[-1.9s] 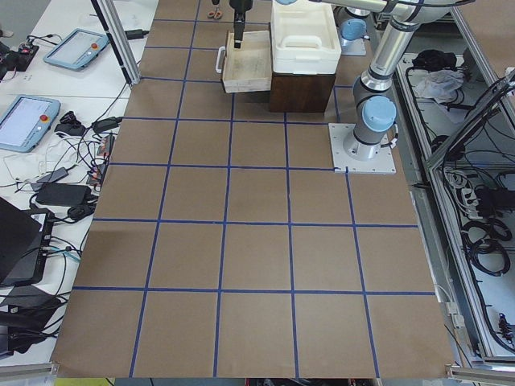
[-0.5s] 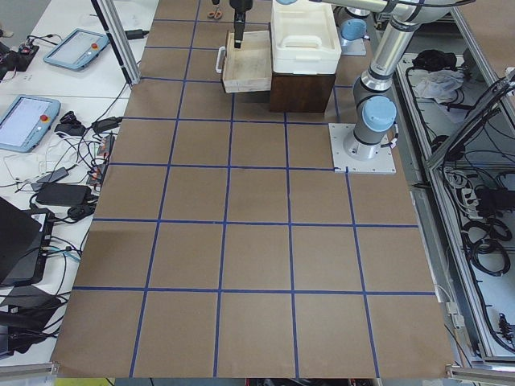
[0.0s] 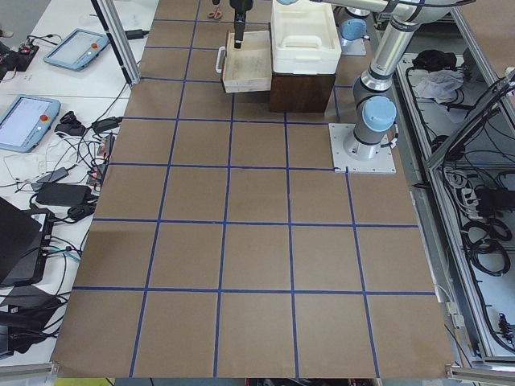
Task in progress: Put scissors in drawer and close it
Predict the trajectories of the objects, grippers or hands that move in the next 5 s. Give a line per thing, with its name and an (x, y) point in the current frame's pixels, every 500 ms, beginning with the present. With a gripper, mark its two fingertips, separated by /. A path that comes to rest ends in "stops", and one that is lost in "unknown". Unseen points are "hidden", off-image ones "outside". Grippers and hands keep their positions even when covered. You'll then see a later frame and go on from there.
robot's right gripper: outside outside outside outside outside outside outside (231, 3)/outside (229, 4)/(214, 2) (227, 6)/(212, 4) (225, 7)/(210, 6)

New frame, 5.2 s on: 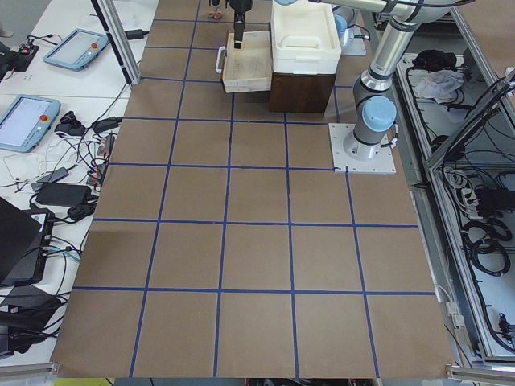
orange-handled scissors: (216, 12) (216, 12) (216, 12) (216, 12) (216, 9) (216, 4) hidden hidden hidden (227, 8) (231, 21)
robot's right gripper: (225, 8)/(210, 6) (225, 9)/(210, 8) (225, 11)/(210, 9) (223, 12)/(213, 11) (219, 9)/(214, 9) (218, 1)/outside outside outside outside (233, 7)/(227, 6) (238, 21)/(232, 21)

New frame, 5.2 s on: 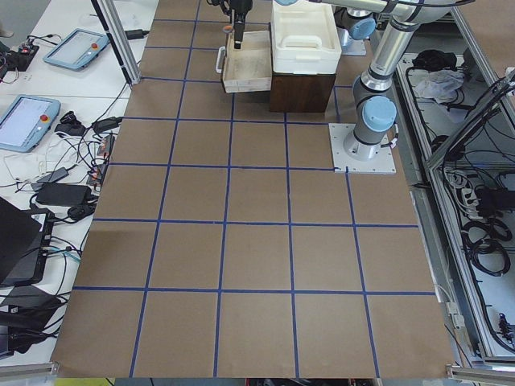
orange-handled scissors: (232, 25) (236, 39) (238, 51) (240, 60) (241, 67) stops
robot's left gripper: (237, 50)/(238, 33) (237, 50)/(238, 33) (237, 50)/(238, 33) (237, 50)/(238, 34) (231, 54)/(232, 38) (217, 64)/(217, 48) (207, 66)/(207, 51) (201, 65)/(201, 51) (201, 68)/(200, 55) (203, 74)/(202, 61) (208, 77)/(208, 64)
robot's right gripper: (239, 26)/(232, 25) (242, 39)/(235, 38) (245, 50)/(238, 49) (245, 50)/(236, 49) (249, 42)/(231, 35) (242, 33)/(233, 21) (237, 12)/outside outside outside outside outside

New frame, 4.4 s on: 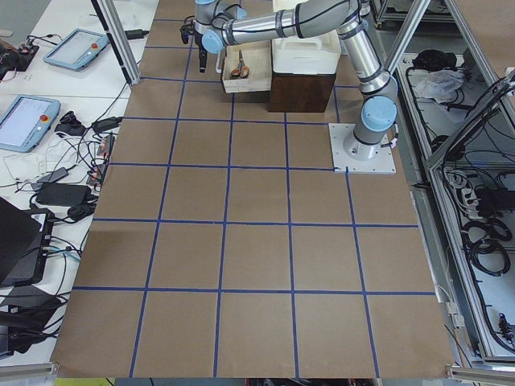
orange-handled scissors: (241, 67) (241, 67) (241, 67) (244, 66) (250, 66) (255, 65) hidden hidden hidden hidden hidden
wooden drawer with white handle: (246, 61) (247, 61) (248, 61) (251, 61) (257, 61) (263, 60) (273, 60) (283, 60) (290, 60) stops
robot's left gripper: (202, 73)/(201, 60) (206, 76)/(206, 63) (213, 78)/(212, 65) (217, 73)/(217, 61) (223, 71)/(223, 58) (231, 68)/(231, 57) (240, 71)/(240, 60) (253, 69)/(254, 59) (259, 67)/(260, 57) (245, 61)/(245, 51) (224, 45)/(226, 32)

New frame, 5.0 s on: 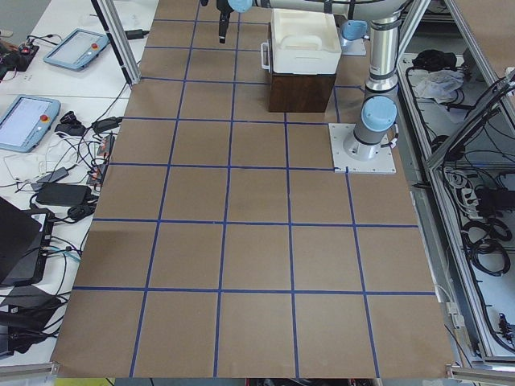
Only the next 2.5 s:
robot's left gripper: (223, 44)/(225, 31) (222, 48)/(223, 33) (224, 55)/(221, 40) (234, 53)/(231, 37) (238, 56)/(236, 41) (237, 56)/(235, 40)

